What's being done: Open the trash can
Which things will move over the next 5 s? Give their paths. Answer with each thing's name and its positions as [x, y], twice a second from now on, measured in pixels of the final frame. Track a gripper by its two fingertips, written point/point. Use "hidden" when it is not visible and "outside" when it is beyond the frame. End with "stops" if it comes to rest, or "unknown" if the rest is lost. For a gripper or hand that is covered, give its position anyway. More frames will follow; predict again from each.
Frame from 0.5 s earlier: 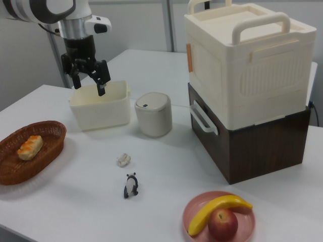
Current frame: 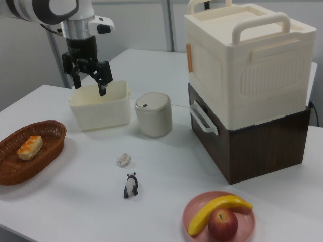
gripper: [103, 94]/[80, 88] [102, 94]/[79, 88] [98, 92]/[92, 91] [109, 85]/[109, 85] [132, 88]/[132, 88] [141, 93]/[140, 93] [143, 98]/[142, 98] [145, 100]/[144, 100] [144, 104]/[144, 104] stops

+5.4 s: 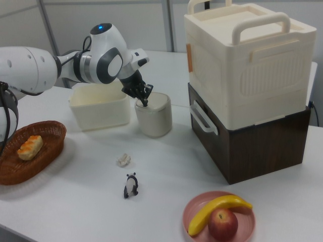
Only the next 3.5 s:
small white trash can: [153, 115] [153, 115] [153, 115] [153, 115] [154, 112] [154, 108] stops
gripper: [146, 104]/[146, 104] [147, 104]/[147, 104] [148, 105]/[147, 105] [148, 102]/[148, 102] [139, 85]/[135, 84] [124, 85]/[103, 83] [109, 82]/[89, 78] [111, 84]/[92, 78]

